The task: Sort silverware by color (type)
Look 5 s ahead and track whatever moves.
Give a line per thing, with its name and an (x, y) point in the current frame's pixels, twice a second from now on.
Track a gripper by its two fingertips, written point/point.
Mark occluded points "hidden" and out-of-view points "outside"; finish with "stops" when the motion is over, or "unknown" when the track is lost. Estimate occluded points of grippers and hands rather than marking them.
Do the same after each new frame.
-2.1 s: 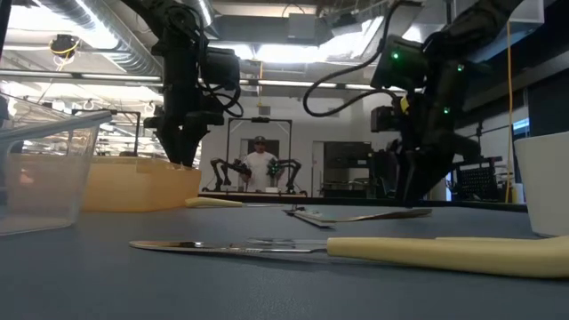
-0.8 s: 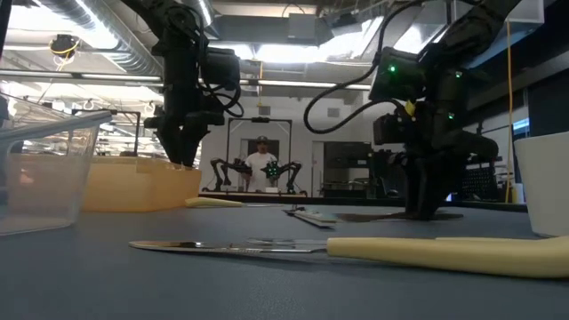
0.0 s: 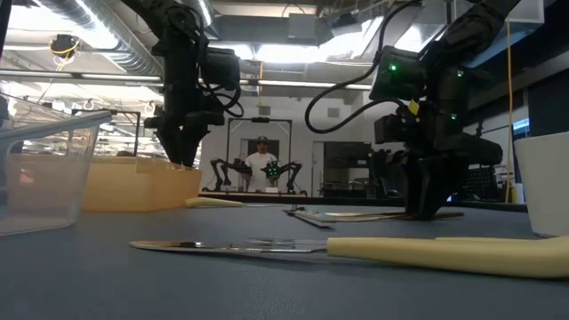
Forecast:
gold knife: (366, 216) (366, 216) (367, 216) (368, 216) (390, 216) (401, 208) (395, 189) (390, 169) (437, 125) (474, 84) (422, 76)
robot's left gripper: (179, 168)/(187, 169) (179, 168)/(187, 169) (179, 168)/(187, 169) (179, 168)/(188, 169) (179, 168)/(189, 168) (179, 167)/(188, 167) (176, 161)/(185, 160) (180, 127)/(189, 124) (185, 119)/(193, 114) (193, 114)/(201, 110) (272, 60)/(281, 45)
robot's right gripper: (424, 223)/(412, 220) (428, 222)/(415, 219) (429, 217)/(416, 215) (432, 224)/(422, 222) (426, 223)/(425, 223) (426, 221)/(425, 221) (407, 201)/(407, 200) (412, 174)/(412, 174) (424, 117)/(424, 117) (491, 94)/(490, 94) (433, 80)/(433, 80)

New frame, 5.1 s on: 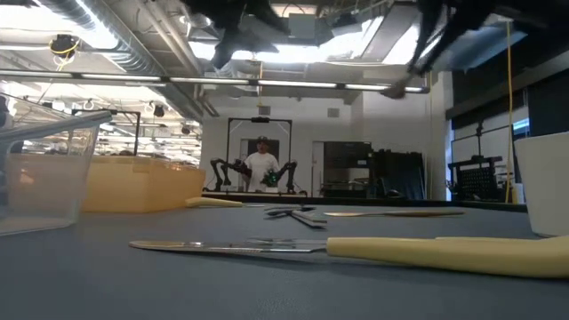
gold knife: (412, 75) (356, 29) (325, 12) (311, 13) (308, 18) (305, 26) (303, 31) (307, 28) (308, 49) (309, 66) (321, 55)
robot's left gripper: (283, 52)/(291, 35) (295, 45)/(304, 24) (300, 34)/(310, 6) (312, 29)/outside (336, 44)/(348, 13) (340, 42)/(348, 23) (340, 41)/(341, 40) (343, 36)/(343, 34) (338, 54)/(339, 53) (333, 67)/(334, 65) (338, 56)/(339, 55)
robot's right gripper: (416, 74)/(416, 73) (352, 24)/(352, 23) (345, 25)/(344, 25) (340, 34)/(339, 33) (337, 38)/(337, 38) (338, 38)/(337, 38) (339, 38)/(338, 38) (342, 39)/(333, 32) (344, 31)/(328, 19) outside outside

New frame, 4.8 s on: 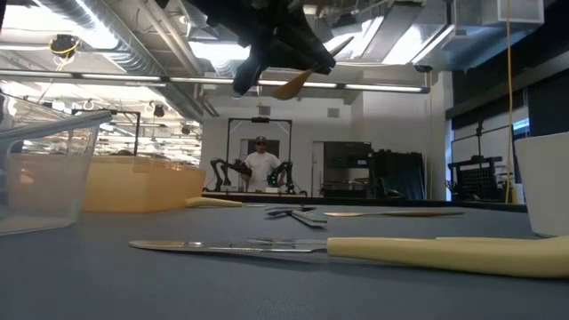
gold knife: (312, 70) (332, 36) (337, 18) (341, 19) (344, 22) (344, 32) (375, 37) (447, 40) (512, 48) (549, 82) (558, 114)
robot's left gripper: (332, 68)/(333, 67) (349, 28)/(349, 27) outside outside outside (354, 1)/outside (351, 13)/outside (349, 20)/(359, 3) stops
robot's right gripper: outside outside outside outside outside outside outside outside (501, 22)/(501, 22) (549, 87)/(549, 88) outside/(567, 131)

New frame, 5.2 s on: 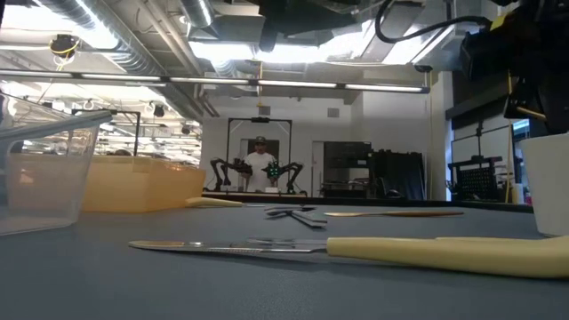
robot's left gripper: (349, 20)/(359, 2) (349, 20)/(359, 3) (349, 20)/(359, 3) (349, 20)/(359, 3) (349, 20)/(359, 3) (347, 25)/(357, 8) (346, 29)/(356, 13) stops
robot's right gripper: (564, 131)/(564, 133) (565, 131)/(562, 134) (554, 131)/(548, 140) (557, 130)/(550, 140) outside outside (511, 35)/(505, 51) (447, 53)/(442, 61) (426, 68)/(423, 73) (417, 131)/(413, 131) (422, 178)/(417, 177)

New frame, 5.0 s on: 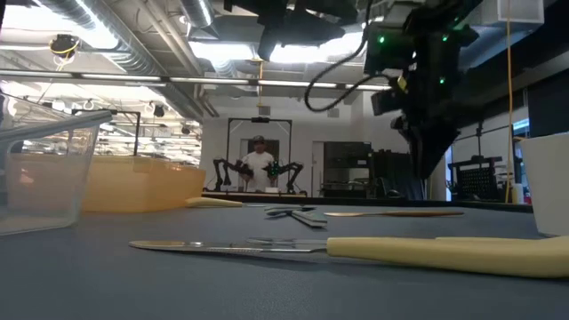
gold knife: (394, 214) (394, 214) (397, 212) (399, 214) (400, 214) (399, 214) (390, 208) (352, 176) (311, 139) (272, 98) (261, 88)
robot's left gripper: (346, 32)/(356, 16) (348, 30)/(358, 13) (348, 29)/(358, 12) (348, 29)/(358, 12) (339, 14)/outside (302, 0)/outside outside (246, 42)/(250, 28) (228, 68)/(233, 55) (255, 81)/(263, 67) (265, 105)/(275, 91)
robot's right gripper: (422, 178)/(417, 177) (427, 199)/(422, 198) (428, 218)/(422, 215) (428, 221)/(423, 218) (426, 220)/(426, 220) (426, 220)/(425, 220) (410, 212)/(410, 212) (369, 178)/(369, 178) (340, 148)/(340, 148) (301, 109)/(301, 109) (289, 96)/(289, 96)

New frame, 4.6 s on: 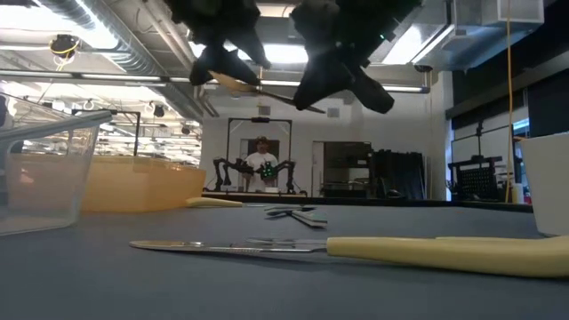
gold knife: (267, 93) (260, 86) (257, 87) (254, 88) (253, 88) (255, 87) (257, 89) (260, 93) (276, 79) (300, 39) (304, 18)
robot's left gripper: (260, 84)/(269, 70) (266, 104)/(276, 91) (266, 103)/(276, 89) (270, 98)/(272, 94) (270, 97)/(270, 97) (273, 95)/(274, 94) (276, 95)/(276, 95) (274, 101)/(275, 101) (286, 90)/(286, 90) (317, 36)/(317, 36) (325, 8)/(325, 7)
robot's right gripper: (298, 105)/(298, 105) (289, 96)/(289, 96) (287, 93)/(287, 93) (285, 90)/(285, 90) (287, 92)/(285, 89) (288, 95)/(282, 84) (294, 89)/(289, 77) (350, 78)/(345, 70) (410, 69)/(411, 67) (364, 24)/(364, 34) outside

